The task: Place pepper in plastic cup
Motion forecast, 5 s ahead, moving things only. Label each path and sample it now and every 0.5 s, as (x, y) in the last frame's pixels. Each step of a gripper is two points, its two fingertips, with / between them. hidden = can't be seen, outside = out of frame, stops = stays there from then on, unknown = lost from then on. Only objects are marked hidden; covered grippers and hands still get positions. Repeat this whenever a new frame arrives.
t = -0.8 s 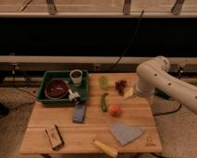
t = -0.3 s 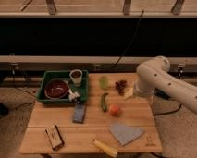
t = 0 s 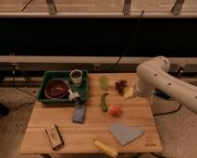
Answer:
robot's right gripper: (148, 105)/(125, 102) (148, 105)/(125, 102) (148, 105)/(125, 102) (145, 106)/(123, 103) (141, 107)/(120, 103) (137, 106)/(117, 100) (131, 101)/(112, 98) (123, 98)/(104, 98) (117, 99)/(98, 102) (114, 101)/(95, 104) (112, 104)/(94, 107)

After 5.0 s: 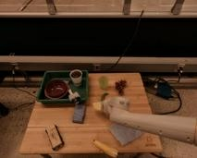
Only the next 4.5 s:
green chili pepper: (104, 102) (104, 102) (104, 102) (105, 102) (108, 98) (110, 92) (109, 86) (104, 82) (102, 80) (103, 80)
robot's right gripper: (112, 104)/(94, 107) (110, 105)/(92, 108) (108, 106)/(95, 109) (105, 108)/(103, 108) (108, 104)/(107, 104) (110, 97)/(109, 97) (108, 91)/(107, 92) (105, 87)/(101, 87) (106, 84)/(92, 85) (111, 84)/(93, 85)

